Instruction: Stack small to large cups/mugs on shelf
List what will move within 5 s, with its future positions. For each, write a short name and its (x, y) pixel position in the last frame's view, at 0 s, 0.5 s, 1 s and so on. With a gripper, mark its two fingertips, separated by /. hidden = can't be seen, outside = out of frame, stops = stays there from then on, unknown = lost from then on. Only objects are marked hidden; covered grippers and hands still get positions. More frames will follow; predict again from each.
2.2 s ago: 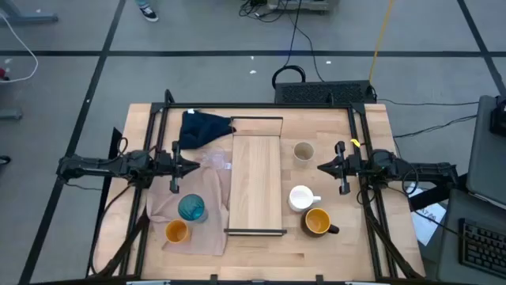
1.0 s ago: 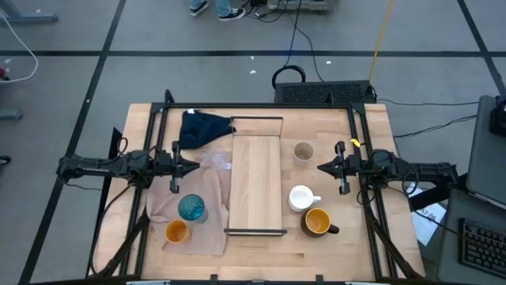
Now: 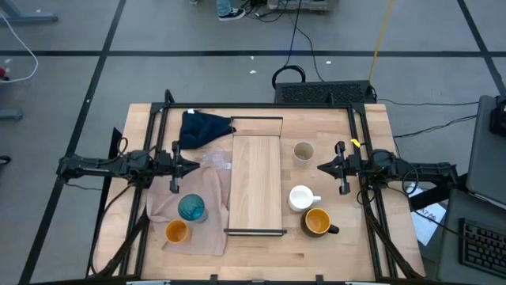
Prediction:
robot's left gripper: (200, 165)/(200, 166) (200, 165)/(200, 166) (200, 165)/(200, 166) (199, 164)/(199, 166) (199, 163)/(199, 164) (197, 160)/(197, 162) (195, 157)/(195, 159) (195, 157)/(195, 160) (193, 157)/(193, 160) (195, 149)/(196, 155) (214, 138)/(217, 153)
robot's right gripper: (316, 169)/(316, 169) (316, 169)/(316, 169) (316, 169)/(316, 169) (316, 169)/(316, 169) (317, 169)/(317, 169) (317, 166)/(317, 166) (322, 160)/(322, 158) (322, 163)/(321, 155) (316, 163)/(316, 151) (315, 160)/(316, 148) (313, 160)/(315, 147)

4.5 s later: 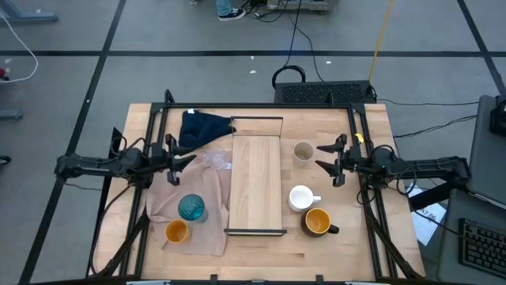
robot's left gripper: (195, 149)/(196, 155) (214, 138)/(217, 153) (220, 134)/(224, 147) (217, 143)/(221, 155) (217, 152)/(220, 163) (216, 154)/(219, 166) (217, 154)/(220, 165) (216, 153)/(219, 164) (216, 156)/(218, 167) (217, 160)/(219, 167) (217, 163)/(217, 164)

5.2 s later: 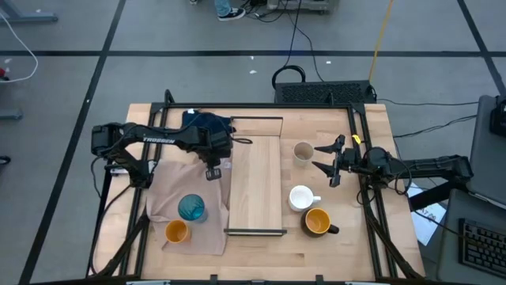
clear plastic cup: hidden (217, 152) hidden hidden (219, 152) (223, 148) (232, 144) (238, 143) (242, 144) (245, 145) (247, 145)
robot's left gripper: (218, 162)/(218, 162) (218, 150)/(218, 150) (224, 152)/(224, 152) (226, 159)/(226, 159) (225, 149)/(225, 149) (229, 146)/(229, 146) (238, 145)/(238, 145) (241, 144)/(241, 144) (243, 148)/(243, 148) (243, 147)/(243, 147) (247, 149)/(247, 149)

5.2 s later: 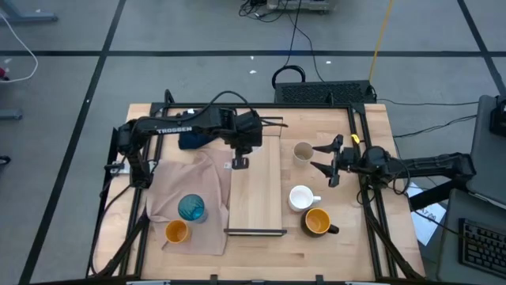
robot's left gripper: (251, 150)/(251, 150) (252, 154)/(252, 154) (247, 158)/(247, 158) (248, 151)/(248, 151) (242, 148)/(242, 148) (241, 149)/(241, 149) (241, 151)/(241, 151) (241, 151)/(241, 151) (240, 152)/(240, 152) (240, 151)/(240, 152) (242, 146)/(241, 152)
robot's right gripper: (311, 161)/(312, 148) (302, 158)/(304, 143) (300, 159)/(302, 144) stops

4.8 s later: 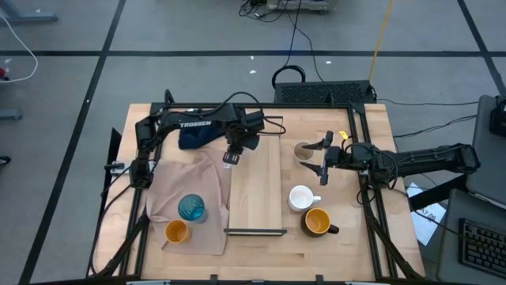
robot's left gripper: (240, 147)/(238, 151) (241, 145)/(239, 152) (241, 140)/(239, 148) (229, 131)/(228, 140) (194, 138)/(196, 147) (192, 154)/(193, 163) (197, 161)/(197, 170) stops
robot's right gripper: (300, 161)/(302, 147) (300, 161)/(302, 147) (300, 161)/(302, 147) (300, 161)/(302, 147) (300, 161)/(302, 147) (300, 161)/(302, 147) (300, 161)/(302, 147) (300, 161)/(302, 147) (300, 161)/(302, 147) (301, 172)/(300, 158) (300, 184)/(299, 170)

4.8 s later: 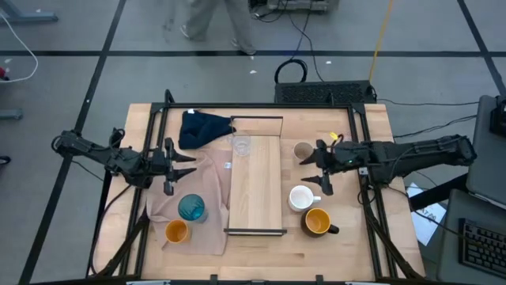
white mug: (301, 199) (301, 199) (301, 199) (301, 199) (301, 199) (301, 199) (302, 199) (303, 199) (307, 201) (303, 196) (296, 183)
robot's right gripper: (301, 179)/(300, 165) (300, 188)/(299, 174) (301, 192)/(299, 179) (301, 194)/(299, 181) (303, 190)/(303, 177) (307, 194)/(307, 181) (307, 194)/(308, 182) (307, 192)/(308, 184) (306, 190)/(306, 189) (305, 184)/(305, 184) (298, 167)/(298, 167)

